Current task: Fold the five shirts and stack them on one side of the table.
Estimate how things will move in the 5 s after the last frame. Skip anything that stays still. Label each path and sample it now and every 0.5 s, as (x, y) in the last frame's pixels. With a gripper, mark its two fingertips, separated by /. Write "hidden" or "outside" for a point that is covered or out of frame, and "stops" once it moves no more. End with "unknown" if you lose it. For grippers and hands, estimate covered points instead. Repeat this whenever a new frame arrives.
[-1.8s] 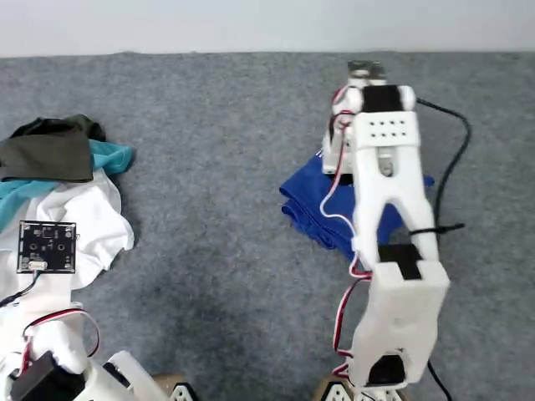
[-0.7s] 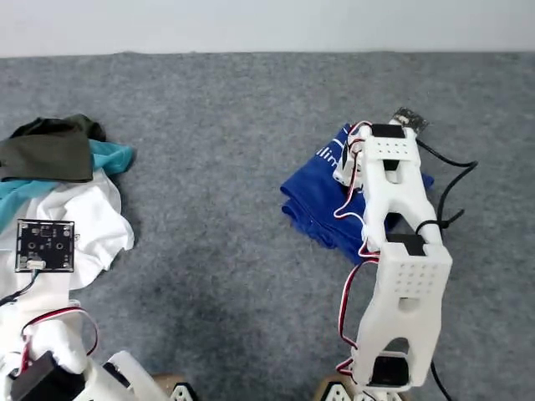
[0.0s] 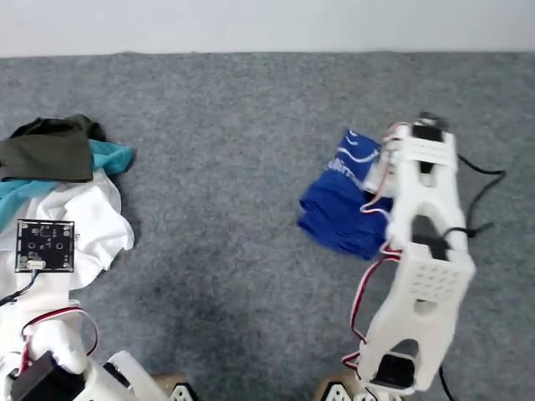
folded blue shirt: (374, 195) (427, 213) (480, 230) (502, 237) (500, 240) stops
white printed shirt: (64, 236) (64, 236) (64, 236) (64, 236) (64, 236) (64, 236) (64, 236) (64, 236) (63, 234) (81, 221) (202, 207)
left gripper: (56, 294)/(44, 294) (56, 294)/(44, 294) (56, 294)/(44, 294) (56, 294)/(44, 294) (56, 294)/(44, 294) (62, 280)/(41, 279) (71, 257)/(36, 253) (97, 246)/(57, 234) (99, 225)/(78, 215) (115, 154)/(106, 150) (240, 143)/(230, 137)
right gripper: (385, 190)/(397, 194) (445, 206)/(454, 211) (505, 221)/(511, 227) (498, 226)/(510, 225) (467, 241)/(488, 232) (448, 256)/(474, 247) (430, 265)/(455, 257) (420, 272)/(445, 263) (417, 277)/(442, 269) stops

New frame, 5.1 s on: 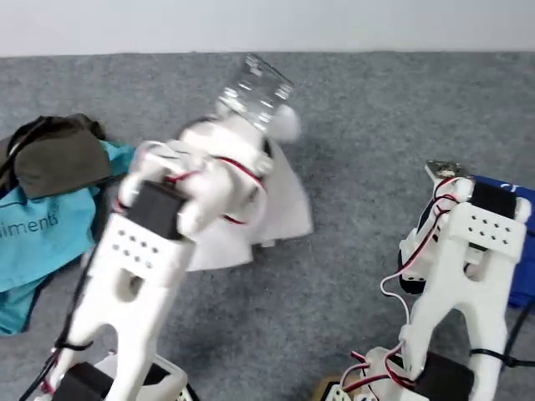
white printed shirt: (231, 204) (242, 235) (240, 236) (238, 237) (237, 237) (237, 235) (237, 233) (191, 222) (197, 235) (200, 236) (202, 238)
left gripper: (269, 145)/(259, 139) (289, 213)/(264, 199) (276, 241)/(249, 221) (263, 269)/(233, 244) (248, 272)/(220, 247) (229, 236)/(211, 221) (211, 201)/(202, 195) (114, 180)/(104, 177) (111, 209)/(101, 206) (113, 216)/(103, 213) (115, 224)/(105, 221)
right gripper: (415, 280)/(441, 272) (415, 280)/(441, 272) (407, 278)/(432, 269) (398, 277)/(423, 266) (393, 276)/(418, 264) (393, 276)/(418, 264) (393, 276)/(418, 264) (387, 275)/(411, 262) (350, 253)/(372, 233) (321, 239)/(342, 221) (291, 225)/(311, 209)

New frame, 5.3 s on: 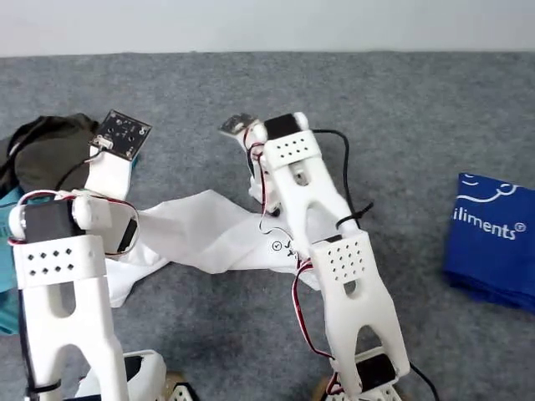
white printed shirt: (203, 239) (206, 237) (210, 234) (214, 231) (215, 209) (216, 174) (223, 175) (232, 227) (245, 234) (257, 219) (257, 190)
left gripper: (116, 228)/(106, 225) (116, 228)/(106, 225) (116, 228)/(106, 225) (116, 228)/(106, 225) (96, 181)/(86, 177) (50, 96)/(40, 92) (7, 43)/(0, 42) outside (110, 80)/(100, 77) (126, 66)/(115, 63) (144, 32)/(135, 27)
right gripper: (275, 217)/(295, 203) (277, 209)/(292, 198) (280, 192)/(290, 185) (282, 176)/(289, 170) (312, 136)/(320, 129) (373, 92)/(385, 84) (448, 106)/(464, 96) (496, 156)/(514, 147) (454, 157)/(468, 149) (418, 135)/(427, 128) (410, 103)/(419, 96)

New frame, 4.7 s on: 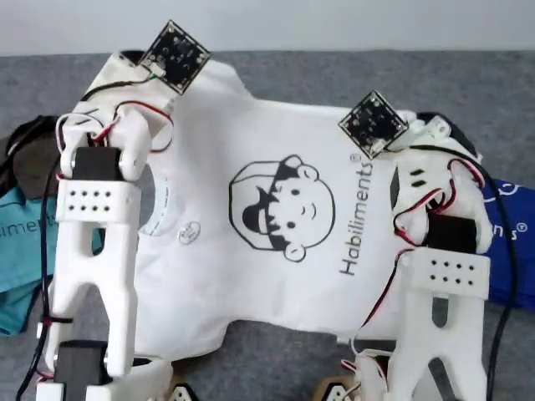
white printed shirt: (257, 209) (257, 185) (256, 209) (247, 249) (249, 244) (256, 211) (253, 228) (251, 242) (251, 247) stops
left gripper: (139, 53)/(129, 50) (146, 33)/(138, 27) (146, 99)/(138, 93) (146, 207)/(138, 201) (144, 181)/(135, 175) (143, 94)/(134, 89) (157, 149)/(148, 143) (163, 213)/(152, 200) (157, 272)/(142, 245) (155, 293)/(140, 261) (152, 304)/(126, 268)
right gripper: (411, 119)/(420, 113) (407, 103)/(417, 95) (401, 149)/(410, 142) (393, 231)/(401, 224) (399, 188)/(407, 181) (397, 140)/(405, 133) (392, 170)/(400, 163) (387, 206)/(396, 200) (385, 234)/(394, 227) (382, 251)/(393, 243) (384, 262)/(402, 246)

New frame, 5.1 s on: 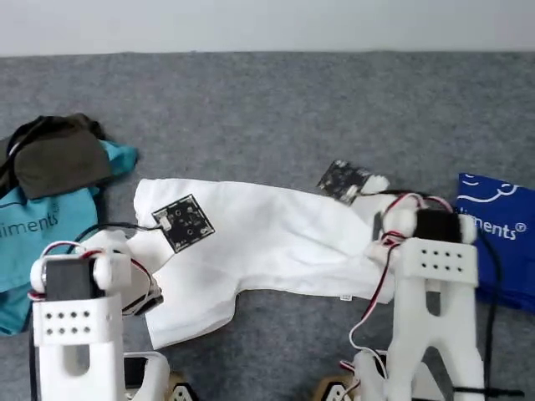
left gripper: (151, 306)/(123, 269) (137, 289)/(113, 263) (138, 290)/(114, 264) (138, 289)/(113, 263) (138, 286)/(112, 259) (142, 275)/(113, 244) (145, 269)/(114, 236) (145, 269)/(114, 236) (145, 269)/(114, 236) (145, 269)/(114, 236) (144, 277)/(111, 244)
right gripper: (385, 263)/(405, 246) (381, 254)/(402, 234) (360, 273)/(383, 252) (356, 249)/(379, 229) (362, 239)/(386, 222) (373, 231)/(397, 218) (383, 224)/(405, 216) (379, 226)/(394, 219) (383, 209)/(395, 204) (390, 203)/(407, 196) (394, 205)/(414, 196)

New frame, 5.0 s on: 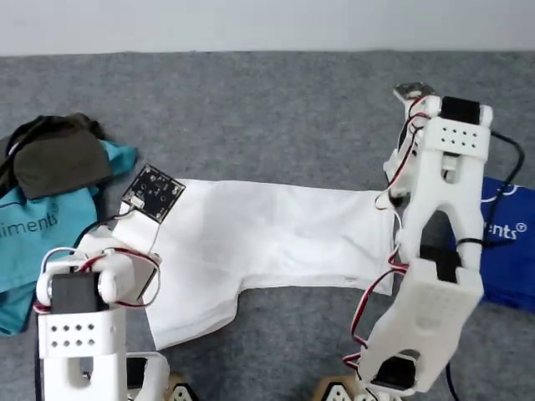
left gripper: (144, 277)/(111, 244) (132, 279)/(97, 251) (122, 279)/(85, 256) (113, 278)/(74, 260) (75, 296)/(38, 287) (50, 308)/(13, 306) (45, 310)/(8, 309) stops
right gripper: (394, 205)/(414, 196) (367, 243)/(388, 227) (355, 260)/(376, 241) (352, 262)/(374, 243) (306, 263)/(323, 243) (253, 287)/(261, 264) (227, 305)/(230, 281) (216, 308)/(219, 284) (205, 310)/(208, 287) (197, 326)/(200, 306) (190, 345)/(194, 328)

